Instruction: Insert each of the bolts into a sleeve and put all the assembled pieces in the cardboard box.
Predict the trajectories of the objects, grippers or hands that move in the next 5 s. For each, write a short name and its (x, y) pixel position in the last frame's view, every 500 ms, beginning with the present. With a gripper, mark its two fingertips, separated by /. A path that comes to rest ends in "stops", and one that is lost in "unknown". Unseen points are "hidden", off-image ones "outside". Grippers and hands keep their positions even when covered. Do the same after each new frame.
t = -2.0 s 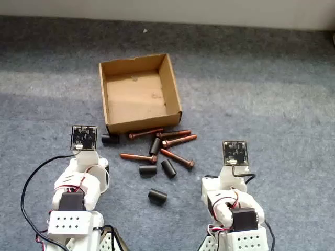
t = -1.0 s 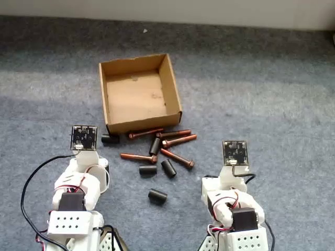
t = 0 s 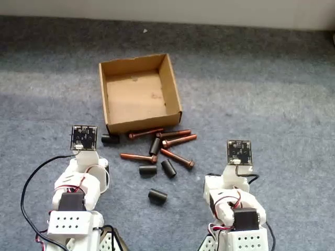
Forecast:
black sleeve: (148, 170) (148, 170) (148, 170) (148, 170) (148, 170) (148, 170) (148, 170) (148, 170) (148, 171) (148, 176) (149, 180)
left gripper: (92, 175)/(97, 176) (89, 174)/(94, 175) (85, 173)/(91, 174) (83, 173)/(89, 174) (83, 173)/(89, 174) (80, 165)/(87, 167) (82, 149)/(90, 155) (113, 142)/(124, 158) (132, 147)/(139, 165) (135, 147)/(140, 159) (138, 147)/(141, 154)
right gripper: (218, 182)/(224, 182) (198, 177)/(207, 172) (177, 172)/(191, 163) (162, 170)/(178, 159) (162, 173)/(175, 163) (173, 165)/(183, 160) (196, 148)/(206, 146) (213, 135)/(223, 136) (216, 134)/(227, 135) (218, 134)/(228, 135) (219, 133)/(230, 135)

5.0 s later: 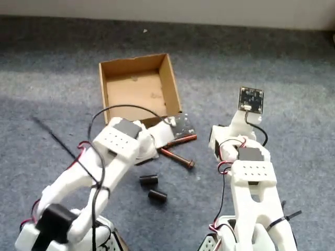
black sleeve: hidden (204, 131) (178, 142) hidden hidden hidden (140, 133) (159, 129) (165, 127) (158, 101) (151, 87)
copper bolt: hidden hidden (120, 107) (127, 109) (133, 111) (138, 113) (141, 126) (159, 128) (165, 127) (158, 101) (151, 87)
left gripper: (138, 147)/(141, 154) (116, 125)/(124, 130) (114, 103)/(126, 106) (120, 104)/(133, 106) (126, 106)/(139, 107) (131, 107)/(144, 108) (134, 119)/(160, 127) (102, 109)/(129, 113) (70, 138)/(95, 135) (62, 156)/(86, 149) (62, 156)/(86, 149)
right gripper: (219, 133)/(230, 135) (197, 131)/(210, 131) (170, 143)/(185, 140) (159, 144)/(172, 136) (147, 144)/(159, 131) (138, 144)/(149, 128) (137, 143)/(148, 128) (150, 127)/(165, 120) (158, 127)/(172, 121) (151, 102)/(165, 98) (146, 91)/(161, 88)

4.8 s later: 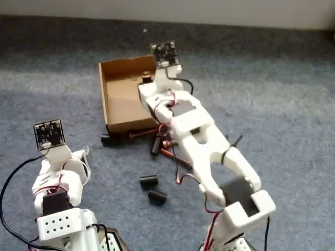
black sleeve: (148, 83) (156, 93) hidden hidden hidden hidden hidden (160, 98) stops
copper bolt: (148, 83) (156, 94) hidden hidden hidden hidden hidden (160, 98) stops
right gripper: (141, 85)/(154, 82) (153, 100)/(170, 96) (151, 128)/(170, 125) (146, 141)/(165, 140) (146, 140)/(166, 139) (143, 139)/(163, 138) (138, 139)/(157, 138) (136, 142)/(154, 141) (142, 143)/(160, 140) (148, 146)/(166, 140) (149, 152)/(161, 147)

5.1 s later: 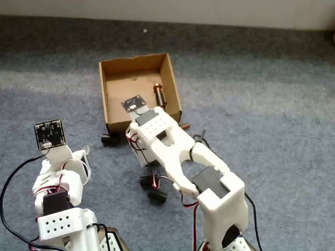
black sleeve: hidden hidden hidden (255, 131) (270, 133) (270, 133) (271, 133) (271, 134) (271, 134) (265, 130) (199, 134)
copper bolt: hidden hidden hidden (175, 151) (175, 151) (175, 151) (175, 151) hidden hidden hidden (129, 119)
left gripper: (62, 156)/(86, 149) (65, 156)/(89, 151) (85, 146)/(109, 149) (110, 139)/(133, 150) (149, 139)/(157, 160) (171, 136)/(174, 159) (177, 141)/(180, 161) (181, 150)/(182, 156) (170, 141)/(172, 148) (128, 130)/(134, 136) (123, 111)/(136, 114)
right gripper: (150, 153)/(160, 148) (169, 138)/(180, 134) (210, 133)/(221, 135) (250, 128)/(260, 135) (265, 130)/(274, 138) (265, 130)/(274, 138) (266, 130)/(275, 139) (265, 130)/(275, 139) (265, 130)/(275, 139) (258, 126)/(270, 134) (191, 136)/(206, 136)

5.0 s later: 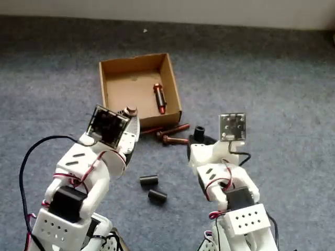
black sleeve: (199, 134) (174, 138) (155, 141) (152, 146) (151, 146) hidden (151, 147) (153, 144) (164, 143) (175, 142) (159, 99)
copper bolt: (129, 119) (135, 118) (140, 116) (145, 116) (155, 125) (152, 121) (148, 120) (150, 130) (163, 140) (175, 141) (159, 98)
left gripper: (123, 111)/(136, 114) (130, 111)/(143, 114) (135, 110)/(149, 112) (140, 110)/(153, 111) (151, 118)/(164, 122) (147, 114)/(162, 118) (142, 114)/(157, 117) (144, 123)/(158, 126) (101, 128)/(126, 129) (68, 159)/(93, 157) (70, 165)/(94, 161)
right gripper: (191, 136)/(206, 136) (167, 144)/(181, 136) (148, 150)/(161, 136) (146, 155)/(158, 140) (146, 156)/(158, 141) (146, 156)/(158, 141) (146, 156)/(158, 141) (148, 153)/(160, 139) (157, 146)/(171, 139) (167, 143)/(181, 138) (151, 102)/(166, 97)

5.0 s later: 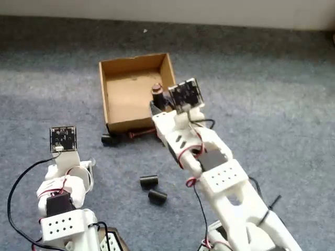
black sleeve: (159, 99) (156, 99) (140, 104) (121, 116) stops
copper bolt: (159, 98) (156, 99) (141, 106) (123, 117) stops
left gripper: (70, 165)/(94, 161) (70, 165)/(94, 161) (70, 165)/(94, 161) (70, 165)/(94, 161) (70, 165)/(94, 161) (70, 165)/(94, 161) (70, 165)/(94, 161) (70, 165)/(94, 161) (72, 164)/(95, 160) (81, 156)/(104, 157) (89, 149)/(113, 154)
right gripper: (151, 102)/(166, 97) (150, 99)/(167, 93) (157, 98)/(177, 93) (154, 145)/(173, 135) (142, 186)/(155, 170) (145, 192)/(157, 176) (142, 184)/(153, 170) (143, 185)/(152, 173) (150, 181)/(157, 172) (174, 162)/(183, 158) (198, 144)/(208, 144)

